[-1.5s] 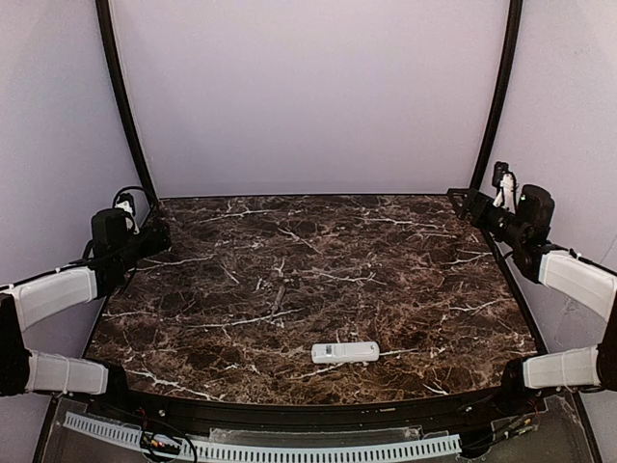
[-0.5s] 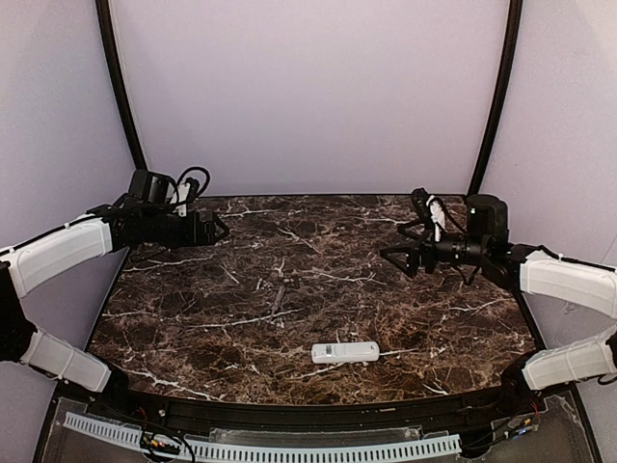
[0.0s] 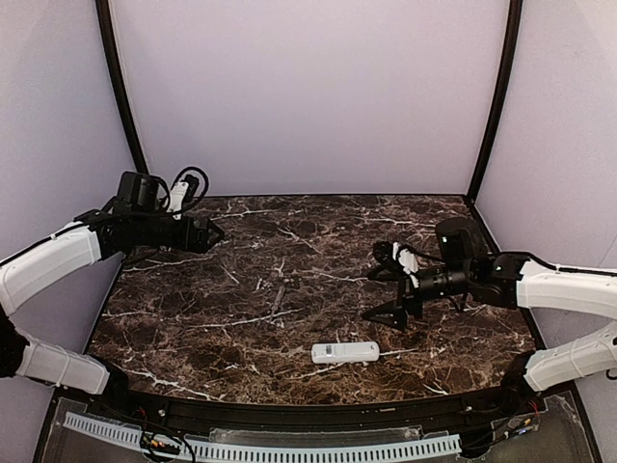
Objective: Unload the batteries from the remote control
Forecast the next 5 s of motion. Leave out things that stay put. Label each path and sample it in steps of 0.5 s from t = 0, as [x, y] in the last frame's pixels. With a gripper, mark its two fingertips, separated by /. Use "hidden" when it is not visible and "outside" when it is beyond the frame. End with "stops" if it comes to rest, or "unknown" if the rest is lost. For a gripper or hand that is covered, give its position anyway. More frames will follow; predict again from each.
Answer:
white remote control: [345, 352] [345, 352] [345, 352] [345, 352] [345, 352] [345, 352] [345, 352] [345, 350] [344, 339] [338, 314] [332, 291]
white battery cover: [361, 350] [361, 350] [361, 350] [361, 350] [361, 350] [361, 350] [361, 350] [361, 349] [359, 338] [352, 315] [346, 294]
robot's left gripper: [196, 230]/[224, 235] [190, 221]/[219, 231] [188, 222]/[217, 234] [190, 225]/[219, 237] [191, 225]/[219, 237] [193, 226]/[221, 238] [193, 226]/[221, 238] [195, 227]/[222, 238] [197, 227]/[224, 239] [214, 241]/[236, 249] [255, 261]/[270, 259]
robot's right gripper: [363, 317]/[368, 278] [365, 345]/[366, 307] [360, 364]/[362, 327] [357, 366]/[358, 332] [359, 369]/[360, 339] [357, 363]/[358, 342] [357, 360]/[358, 343] [357, 360]/[358, 342] [357, 351]/[358, 334] [351, 326]/[353, 307] [344, 304]/[348, 284]

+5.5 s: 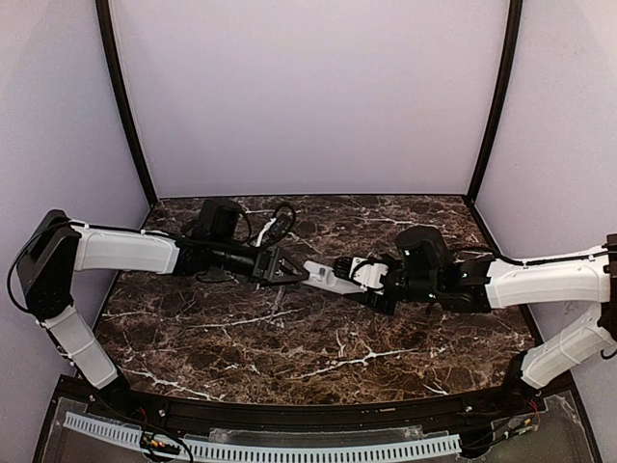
white remote control: [333, 281] [333, 280] [333, 280] [332, 282] [332, 282] [331, 282] [331, 282] [329, 283] [316, 267] [304, 255] [293, 249]
white battery cover: [346, 285] [346, 284] [346, 284] [345, 286] [345, 286] [344, 286] [345, 286] [343, 287] [331, 273] [318, 260] [308, 254]
robot's left gripper: [297, 280]/[307, 276] [311, 280]/[320, 278] [323, 281]/[330, 278] [326, 278]/[332, 276] [327, 281]/[331, 279] [330, 280]/[333, 279] [330, 281]/[333, 280] [321, 280]/[325, 280] [309, 263]/[314, 262] [296, 251]/[300, 251] [285, 245]/[290, 245]
robot's right gripper: [346, 294]/[351, 273] [345, 293]/[350, 272] [345, 294]/[350, 274] [345, 296]/[350, 275] [346, 295]/[351, 275] [347, 296]/[352, 276] [346, 298]/[354, 273] [337, 297]/[355, 257] [337, 290]/[357, 251] [338, 240]/[371, 212] [331, 202]/[368, 195]

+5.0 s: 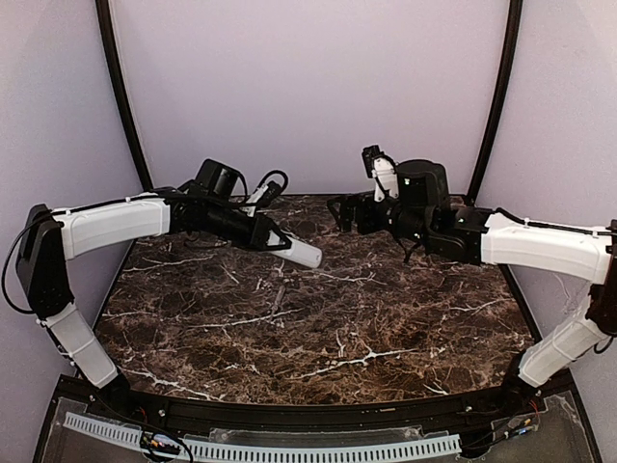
white remote control: [292, 249] [294, 248] [292, 243] [292, 239] [293, 237] [291, 236] stops
white battery cover: [307, 254] [308, 252] [308, 246] [308, 242] [308, 240] [307, 239] stops
robot's left gripper: [284, 245]/[289, 245] [283, 243]/[288, 242] [282, 238]/[286, 235] [282, 235]/[286, 233] stops
robot's right gripper: [329, 202]/[367, 196] [318, 212]/[352, 213] [310, 226]/[342, 230] [306, 225]/[335, 232] [300, 224]/[325, 233] [301, 226]/[324, 234] [300, 226]/[322, 234] [301, 227]/[323, 234] [299, 232]/[322, 239] stops

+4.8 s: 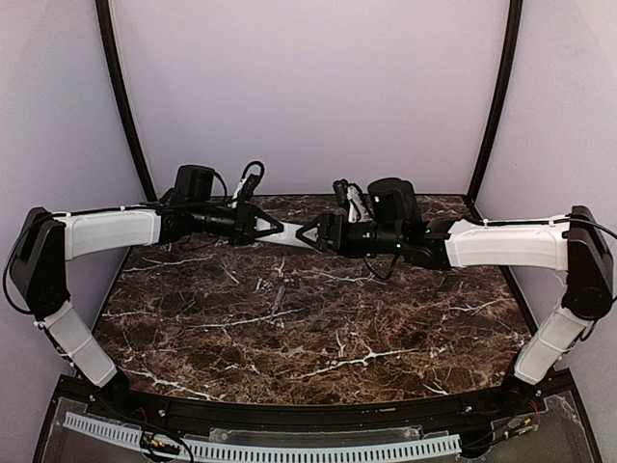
white remote control: [287, 233] [288, 236] [287, 236] [286, 235] [286, 234] [285, 234] [280, 224] stops
white battery cover: [303, 235] [304, 238] [303, 238] [302, 237] [302, 237] [301, 237] [295, 226] stops
robot's left gripper: [279, 232]/[282, 229] [280, 234]/[283, 232] [279, 234]/[282, 231] [279, 232]/[282, 230] [278, 232]/[282, 230] [278, 232]/[281, 230] [271, 222]/[274, 220] stops
robot's right gripper: [298, 233]/[320, 240] [298, 231]/[319, 238] [296, 229]/[317, 236] [298, 231]/[321, 237] [293, 226]/[315, 232] [293, 226]/[315, 232] [299, 222]/[320, 227] [292, 206]/[311, 209] [290, 210]/[309, 213] [289, 215]/[308, 218] [287, 217]/[306, 221]

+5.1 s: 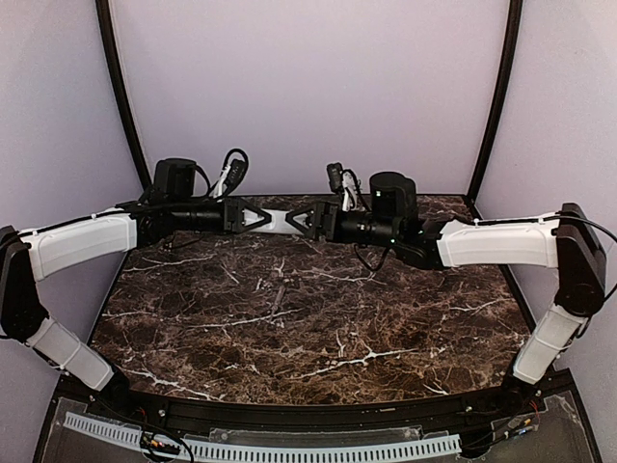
robot's right gripper: [287, 217]/[306, 221] [286, 217]/[304, 221] [286, 216]/[302, 219] [286, 218]/[302, 220] [286, 219]/[302, 220] [286, 219]/[301, 220] [286, 218]/[301, 219] [286, 218]/[300, 219] [286, 219]/[300, 218] [281, 223]/[293, 222] [275, 227]/[287, 223]

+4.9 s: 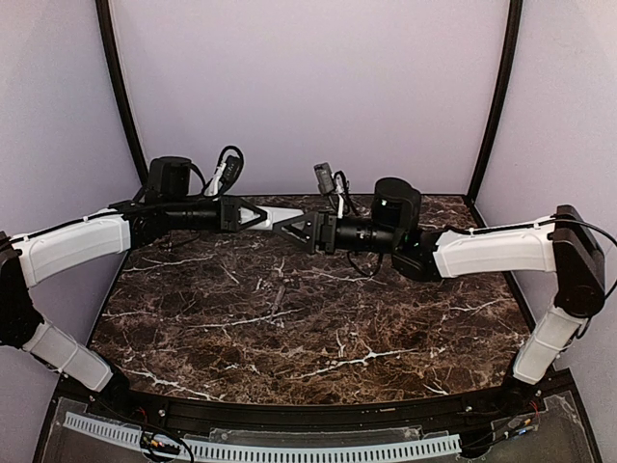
white remote control: [272, 219] [271, 218] [271, 218] [271, 217] [270, 217] [269, 216] [268, 215] [268, 215] [280, 227] [291, 245] [301, 278]
white battery cover: [287, 220] [287, 219] [286, 219] [286, 218] [286, 218] [289, 225] [304, 264] [310, 282] stops
robot's left gripper: [262, 216]/[266, 216] [262, 216]/[266, 216] [262, 217]/[266, 216] [263, 215]/[267, 215] [263, 216]/[267, 215] [261, 214]/[264, 214] [258, 214]/[263, 214] [258, 214]/[263, 214] [265, 215]/[268, 215] [283, 251]/[287, 250] [293, 282]/[297, 280]
robot's right gripper: [274, 228]/[284, 224] [282, 212]/[306, 210] [279, 217]/[304, 216] [279, 219]/[305, 217] [277, 219]/[301, 218] [277, 220]/[298, 217] [271, 222]/[288, 215] [280, 219]/[303, 208] [319, 230]/[349, 207] [347, 233]/[380, 215] [356, 242]/[387, 227]

